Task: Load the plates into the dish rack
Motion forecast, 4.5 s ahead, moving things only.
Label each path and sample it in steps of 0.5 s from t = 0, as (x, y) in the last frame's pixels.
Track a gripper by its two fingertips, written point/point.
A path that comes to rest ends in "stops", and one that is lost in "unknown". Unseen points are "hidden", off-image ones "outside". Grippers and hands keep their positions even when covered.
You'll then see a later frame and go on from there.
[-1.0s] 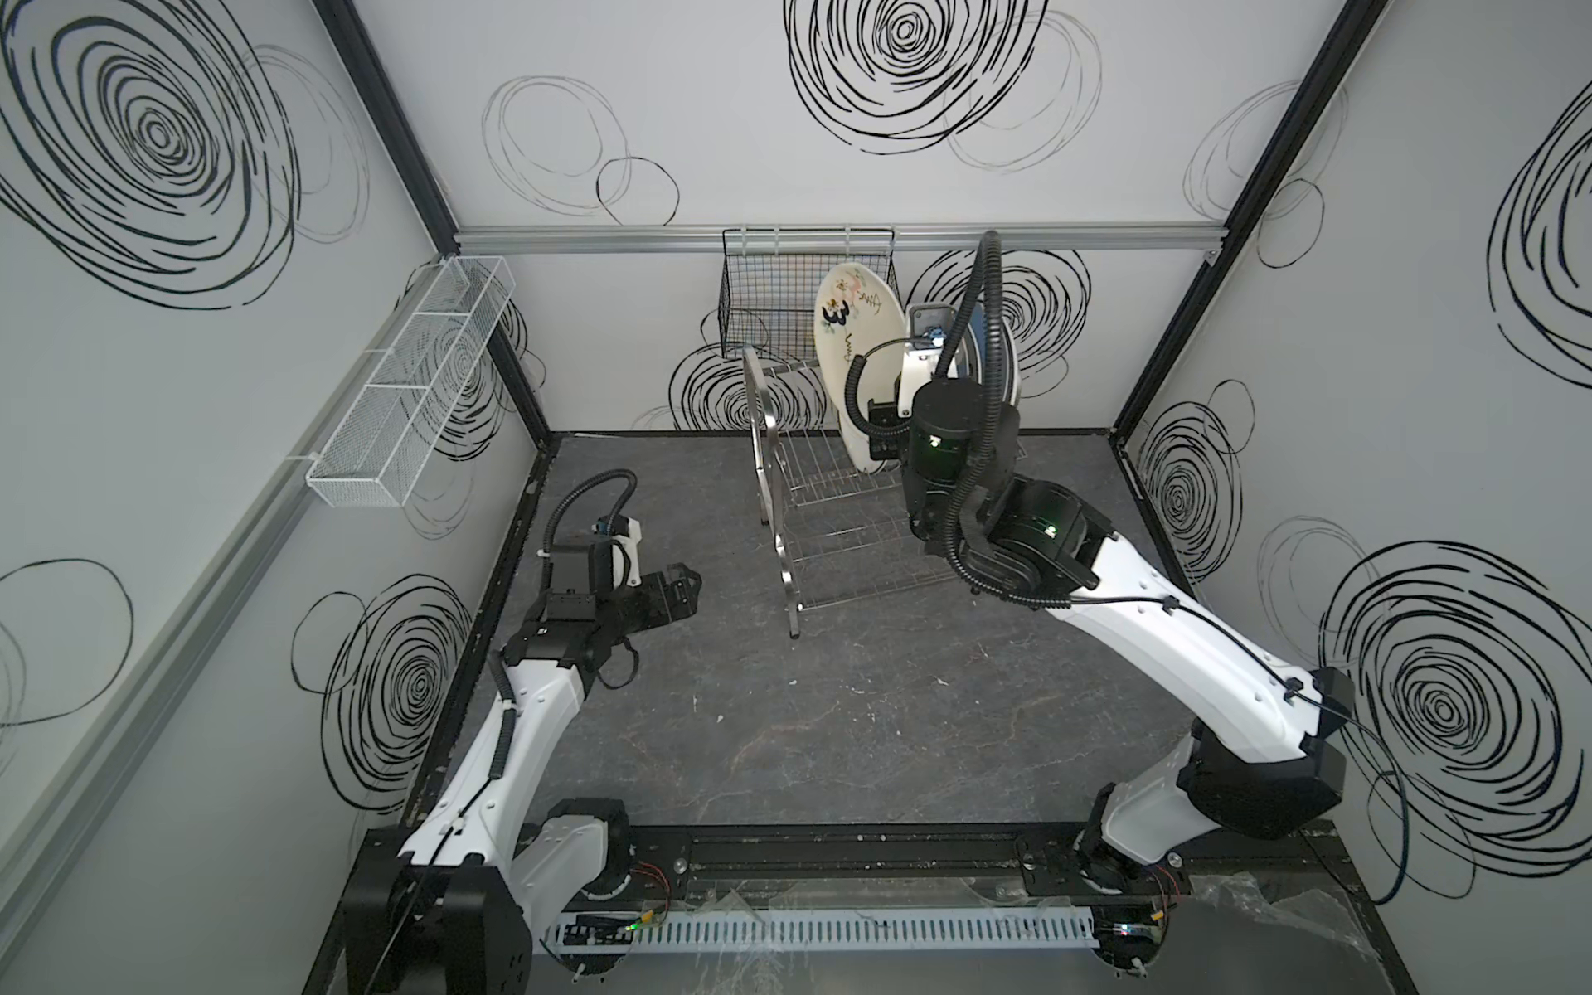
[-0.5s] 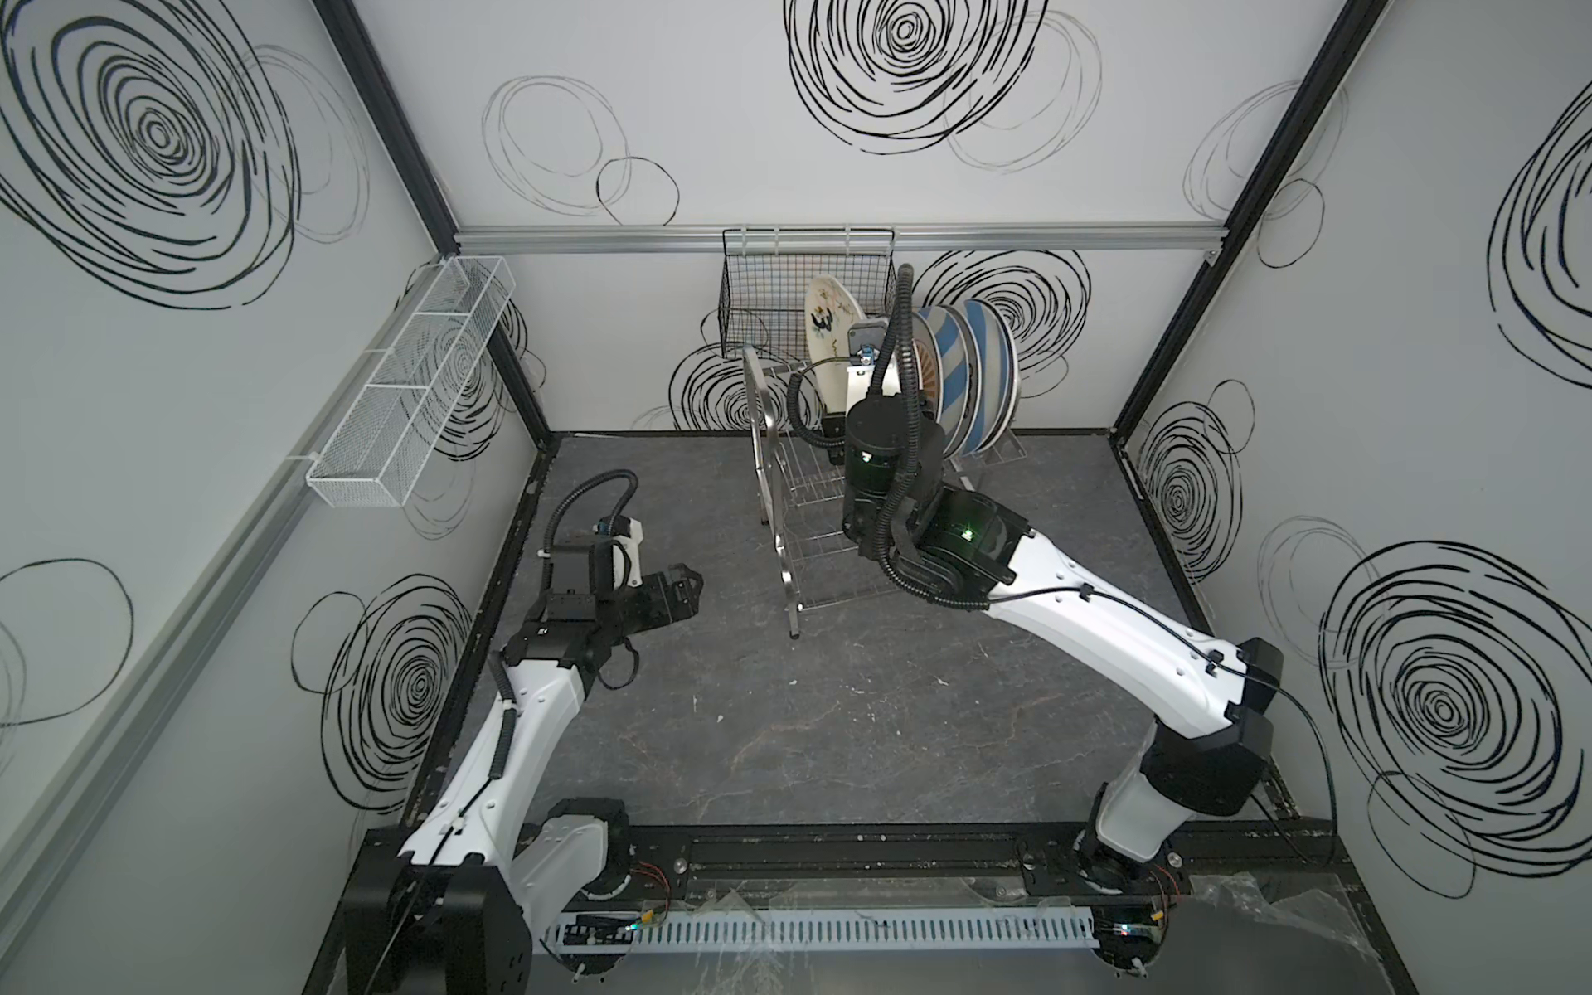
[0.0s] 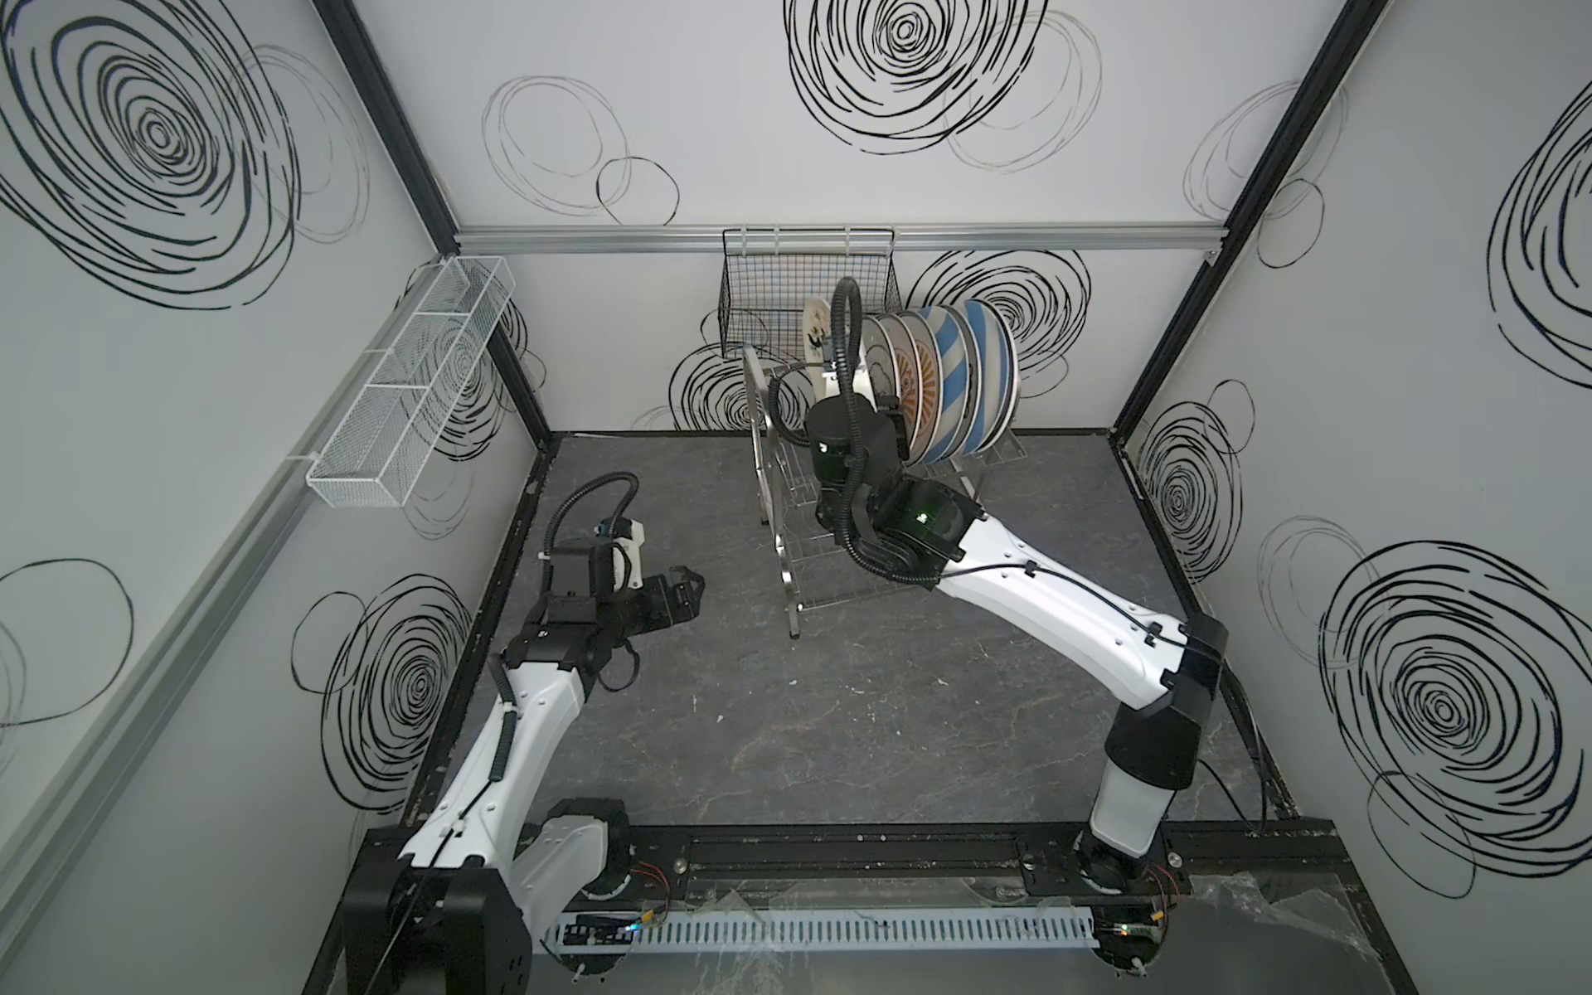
cream floral plate: (823, 386) (824, 389) (829, 380) (837, 354) (840, 352) (839, 368) (838, 383) (853, 400) stops
robot's left gripper: (652, 592)/(703, 580) (652, 592)/(703, 580) (652, 592)/(703, 580) (653, 592)/(704, 580) (654, 592)/(704, 580) (654, 592)/(704, 580) (654, 592)/(704, 580) (652, 592)/(703, 580) (602, 568)/(660, 554) (586, 603)/(645, 587)
robot's right gripper: (867, 380)/(875, 379) (867, 381)/(874, 381) (873, 373)/(881, 373) (888, 336)/(896, 337) (876, 351)/(884, 351) (872, 367)/(879, 367) (874, 380)/(884, 381) (866, 370)/(906, 372) (1014, 469)/(1097, 477) (1054, 572)/(1121, 592)

